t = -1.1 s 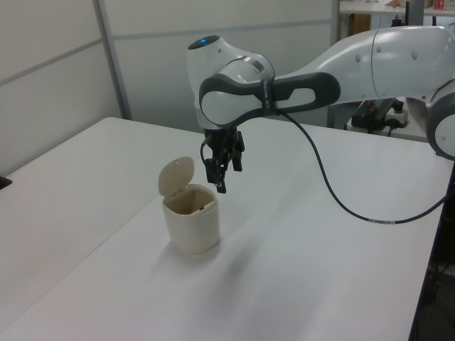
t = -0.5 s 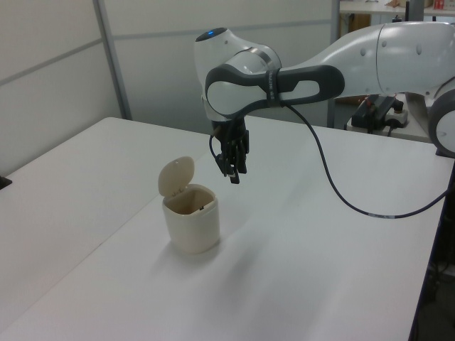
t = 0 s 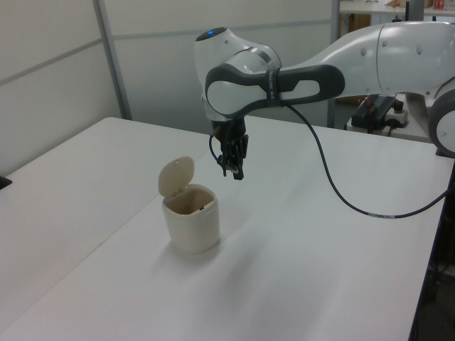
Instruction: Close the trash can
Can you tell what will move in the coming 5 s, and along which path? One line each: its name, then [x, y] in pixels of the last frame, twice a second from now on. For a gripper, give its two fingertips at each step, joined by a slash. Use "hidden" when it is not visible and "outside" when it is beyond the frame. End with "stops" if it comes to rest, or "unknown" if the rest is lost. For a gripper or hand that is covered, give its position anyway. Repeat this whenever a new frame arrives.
cream trash can lid: [176, 176] [176, 176] [176, 176] [178, 178] [182, 184] [189, 199] stops
gripper: [240, 178]/[240, 178] [218, 167]/[217, 167] [171, 148]/[170, 148] [165, 161]/[165, 161] [181, 178]/[181, 178] [197, 197]/[197, 198] [198, 200]/[198, 200] [203, 177]/[196, 186] [225, 162]/[211, 179] [226, 164]/[212, 182] [227, 165]/[213, 184]

